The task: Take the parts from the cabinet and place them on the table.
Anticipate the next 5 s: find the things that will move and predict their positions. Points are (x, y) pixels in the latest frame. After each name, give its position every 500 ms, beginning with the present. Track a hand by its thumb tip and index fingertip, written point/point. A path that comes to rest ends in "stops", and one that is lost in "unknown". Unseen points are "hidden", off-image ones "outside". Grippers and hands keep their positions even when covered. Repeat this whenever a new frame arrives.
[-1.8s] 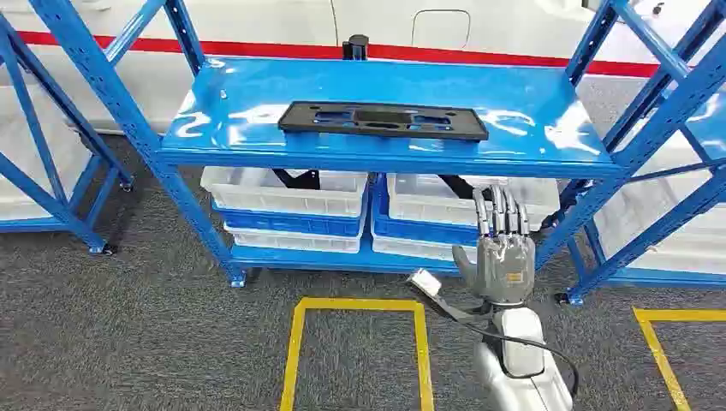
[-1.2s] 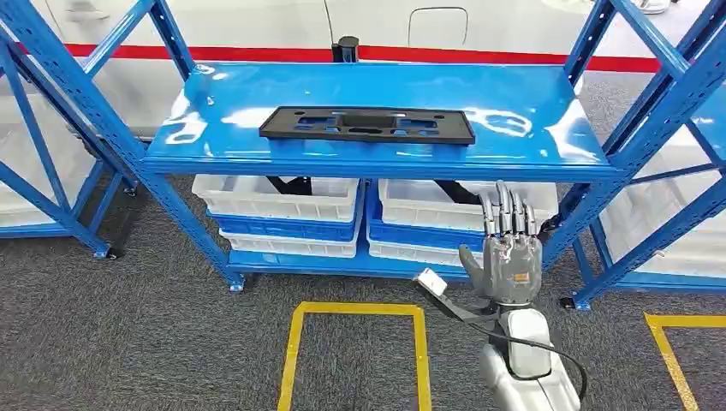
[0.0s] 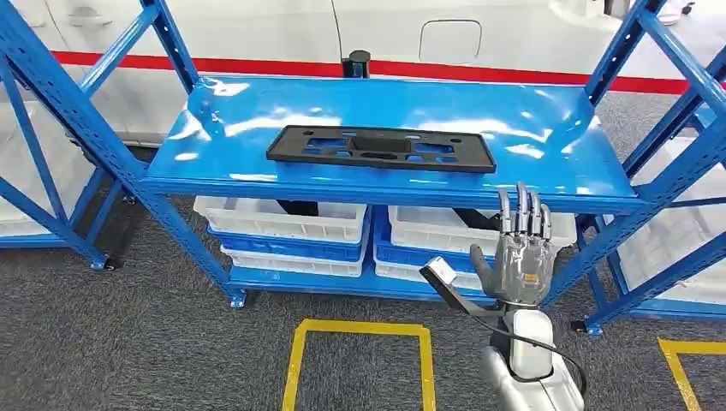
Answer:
black plastic license plate bracket: (382, 149) (405, 157) (391, 166) (394, 176) (398, 188) (414, 199) (420, 203) (417, 205) (421, 208) (433, 213) (424, 226)
right robot hand: (474, 246)/(503, 192) (484, 245)/(518, 191) (491, 244)/(524, 190) (485, 244)/(515, 189) (475, 246)/(500, 190) (459, 260)/(476, 199) (458, 265)/(475, 205) (467, 267)/(488, 207) (476, 260)/(499, 201) (476, 254)/(497, 193) (472, 259)/(490, 193)

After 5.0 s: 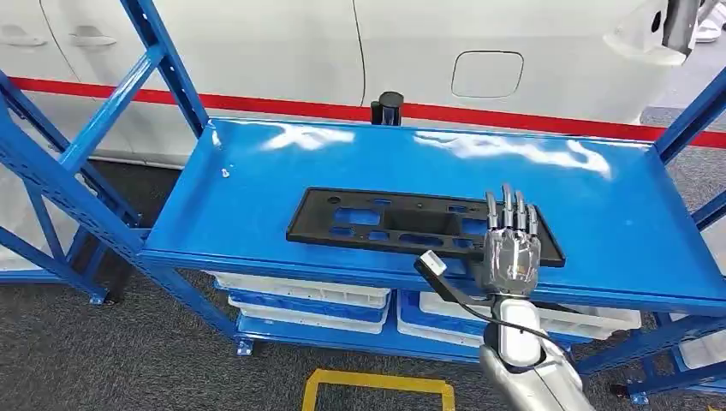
black plastic license plate bracket: (424, 226) (437, 229) (444, 222) (452, 214) (430, 222) (430, 234) (516, 226) (544, 227) (497, 204) (475, 179) (470, 164)
right robot hand: (472, 259)/(490, 193) (476, 252)/(481, 219) (485, 248)/(490, 216) (494, 244)/(499, 213) (489, 248)/(488, 215) (494, 257)/(491, 223) (532, 258)/(544, 226) (542, 261)/(556, 227) (515, 242)/(536, 215) (500, 226)/(522, 207) (496, 220)/(517, 206)

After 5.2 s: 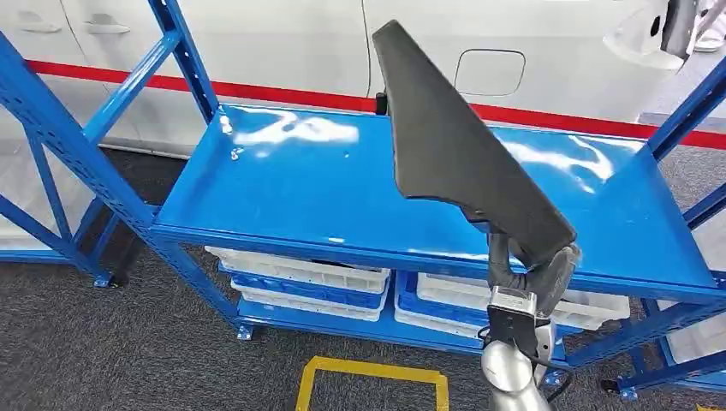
black plastic license plate bracket: (467, 161) (488, 167) (482, 174) (482, 179) (482, 185) (476, 183) (468, 178) (461, 174) (476, 179) (491, 185) (485, 183)
right robot hand: (496, 220)/(517, 208) (498, 223)/(519, 211) (501, 228)/(522, 216) (499, 231)/(521, 219) (497, 234)/(520, 222) (493, 233)/(516, 222) (489, 231)/(512, 222) (484, 229)/(508, 221) (487, 231)/(510, 228) (490, 233)/(513, 235) (477, 229)/(503, 232)

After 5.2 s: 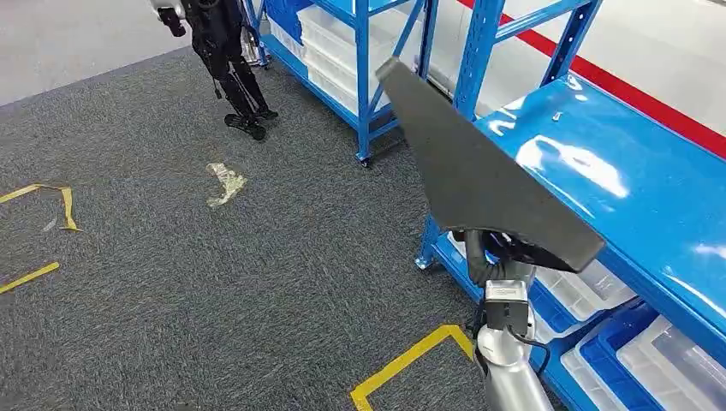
black plastic license plate bracket: (482, 183) (465, 189) (445, 204) (445, 211) (451, 245) (491, 268) (486, 276) (474, 280) (462, 249) (454, 208) (446, 203)
right robot hand: (472, 228)/(499, 230) (462, 232)/(488, 230) (456, 243)/(482, 235) (456, 250)/(482, 240) (478, 278)/(500, 248) (506, 300)/(533, 268) (493, 295)/(518, 259) (478, 290)/(500, 251) (467, 272)/(491, 242) (460, 251)/(485, 238) (458, 246)/(482, 242)

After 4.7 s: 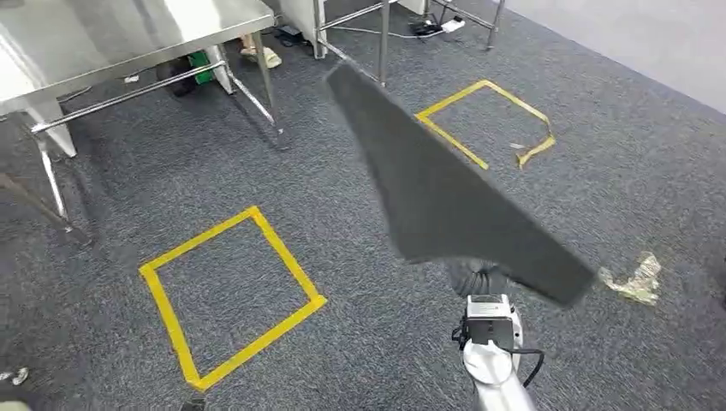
black plastic license plate bracket: (447, 200) (445, 204) (429, 201) (447, 190) (453, 188) (459, 186) (454, 188) (465, 180) (470, 172) (463, 171) (458, 171)
right robot hand: (454, 245)/(479, 238) (461, 246)/(484, 244) (457, 243)/(480, 241) (461, 235)/(482, 238) (463, 233)/(484, 239) (465, 231)/(487, 239) (464, 233)/(486, 242) stops

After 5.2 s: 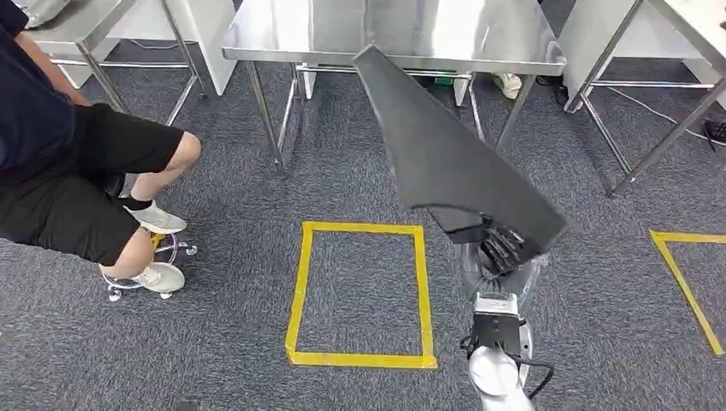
black plastic license plate bracket: (456, 171) (468, 171) (471, 167) (467, 163) (461, 158) (457, 156) (458, 153) (455, 149) (451, 152) (457, 152) (457, 151)
robot's right hand: (490, 239) (490, 241) (488, 236) (483, 232) (477, 228) (476, 228) (476, 227) (476, 229) stops

